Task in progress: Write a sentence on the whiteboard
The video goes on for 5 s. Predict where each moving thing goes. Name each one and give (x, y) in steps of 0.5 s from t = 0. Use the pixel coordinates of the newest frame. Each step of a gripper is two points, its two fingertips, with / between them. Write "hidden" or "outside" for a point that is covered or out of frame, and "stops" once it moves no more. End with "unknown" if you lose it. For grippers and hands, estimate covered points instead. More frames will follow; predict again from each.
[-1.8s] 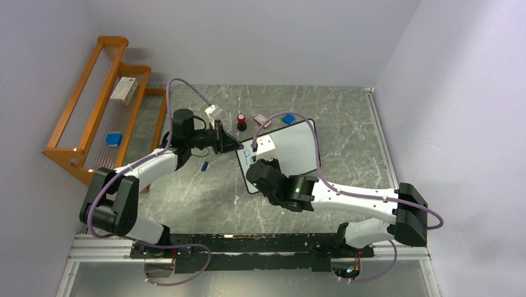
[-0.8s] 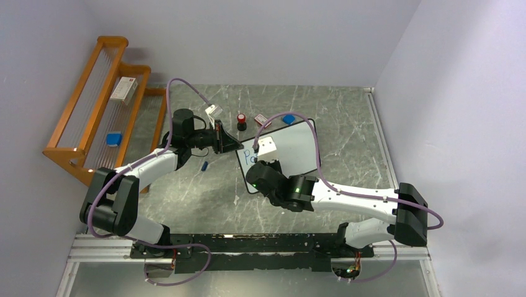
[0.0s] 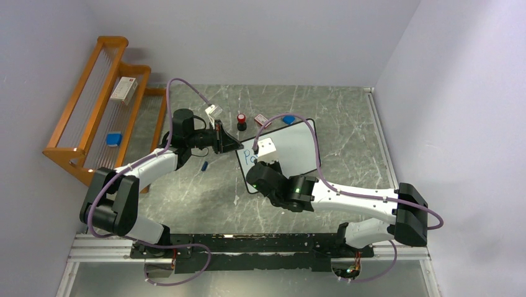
blue whiteboard marker: (257, 164) (260, 163) (265, 160) stops

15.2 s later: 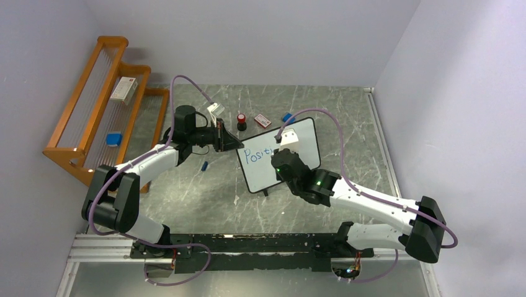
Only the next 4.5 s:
blue whiteboard marker: (278, 153) (280, 152) (283, 152) (283, 151) (282, 150) (282, 151) (282, 152) (283, 150) (285, 148) (287, 146)
robot's right gripper: (278, 161)/(280, 161) (281, 160)/(283, 159) (283, 157)/(285, 157) (279, 157)/(281, 157) (280, 157)/(282, 156) (281, 160)/(283, 159) (281, 160)/(284, 160) (283, 157)/(285, 157) (284, 155)/(286, 155) (285, 152)/(287, 152)

